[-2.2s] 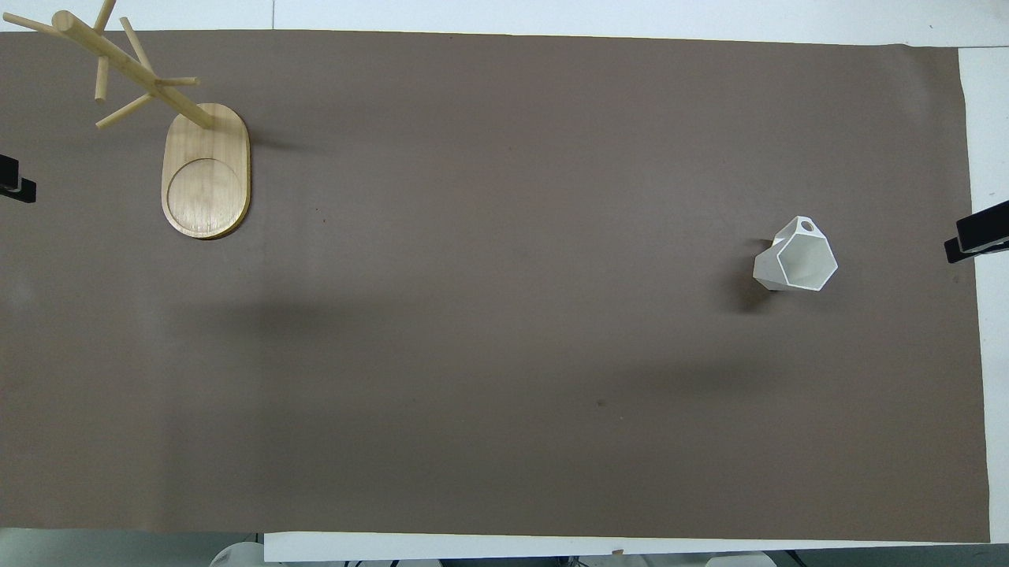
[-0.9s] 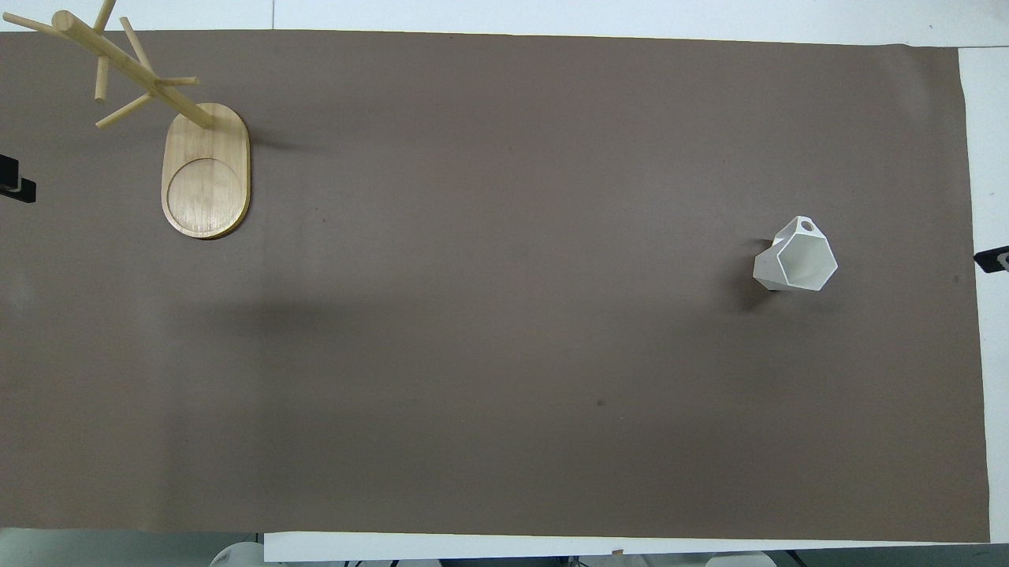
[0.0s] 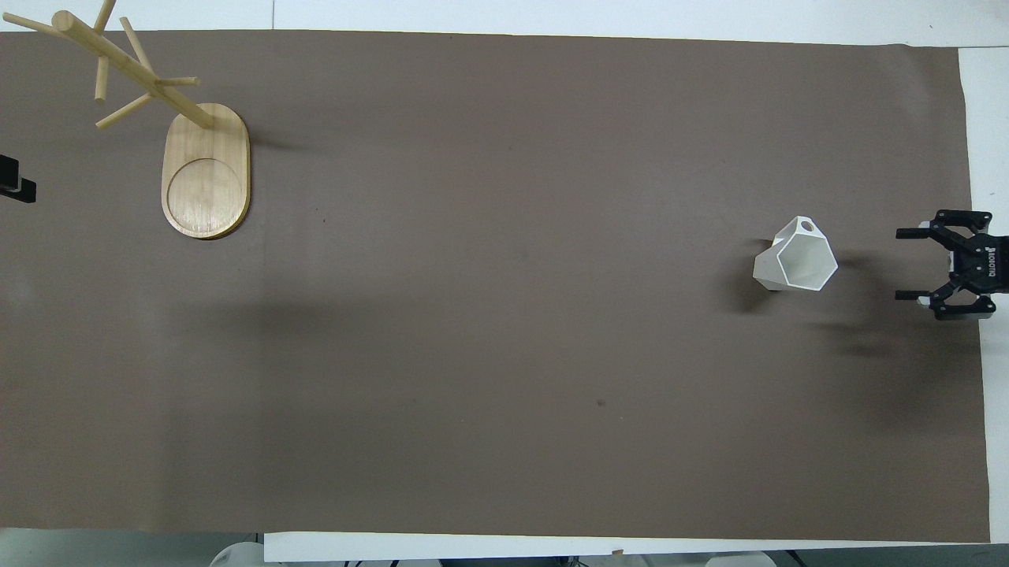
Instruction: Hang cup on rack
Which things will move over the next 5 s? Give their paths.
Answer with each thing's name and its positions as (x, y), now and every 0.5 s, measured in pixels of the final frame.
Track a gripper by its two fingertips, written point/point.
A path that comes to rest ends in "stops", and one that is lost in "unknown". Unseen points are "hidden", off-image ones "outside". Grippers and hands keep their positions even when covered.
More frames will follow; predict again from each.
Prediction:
white faceted cup: (796, 257) (796, 257) (796, 257) (796, 257) (795, 257) (791, 258) (769, 255) (652, 217) (531, 193) (465, 195) (418, 203)
robot's left gripper: (25, 193)/outside (26, 193)/outside (28, 193)/outside (26, 193)/outside (27, 193)/outside (27, 193)/outside (31, 197)/outside (68, 183)/outside (269, 182)/(194, 205) (381, 201)/(311, 220) (415, 204)/(360, 217)
robot's right gripper: (902, 225)/(901, 283) (860, 231)/(857, 289) (821, 239)/(821, 296) (810, 233)/(809, 289) (795, 232)/(795, 289) (775, 236)/(778, 292) (758, 239)/(762, 286) (622, 192)/(627, 242) (503, 174)/(497, 223) (438, 187)/(423, 235) (415, 187)/(398, 236)

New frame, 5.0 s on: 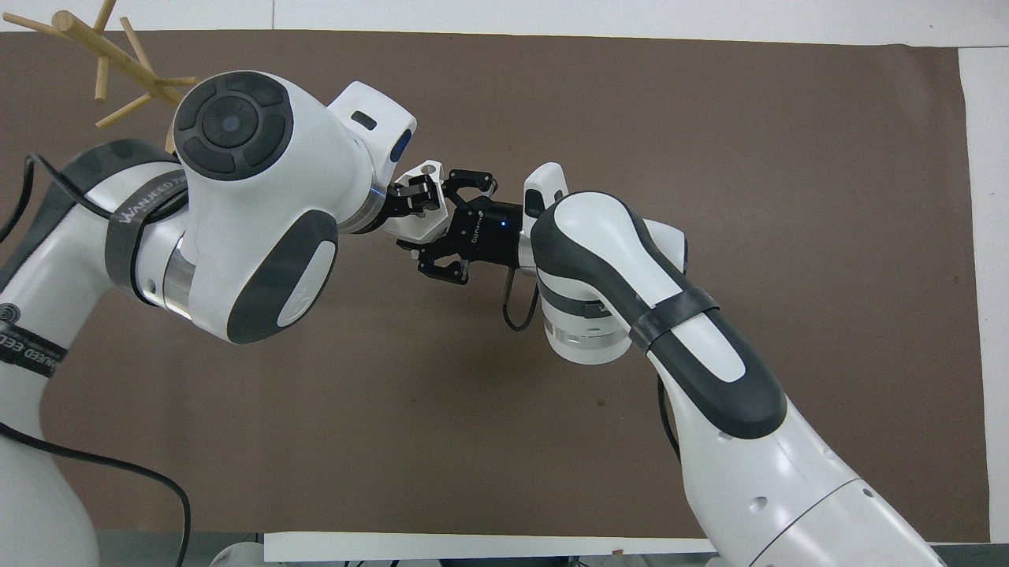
white faceted cup: (418, 203) (418, 201) (415, 196) (352, 156) (330, 135) (277, 125) (236, 105) (219, 100) (197, 109) stops
robot's left gripper: (416, 203)/(357, 217) (387, 209)/(385, 210) (384, 204)/(381, 205) (310, 167)/(307, 168) (295, 163)/(294, 165) (255, 151)/(254, 153) (220, 133)/(220, 135) (202, 132)/(202, 134) (184, 146)/(179, 163) (178, 198)/(154, 244) (88, 234)/(27, 274)
robot's right gripper: (415, 187)/(399, 236) (418, 185)/(399, 232) (422, 175)/(397, 234) (530, 142)/(511, 208) (723, 171)/(727, 235) (894, 175)/(885, 241) outside/(997, 259) outside/(989, 263) outside/(990, 267) outside/(987, 261) outside/(973, 260)

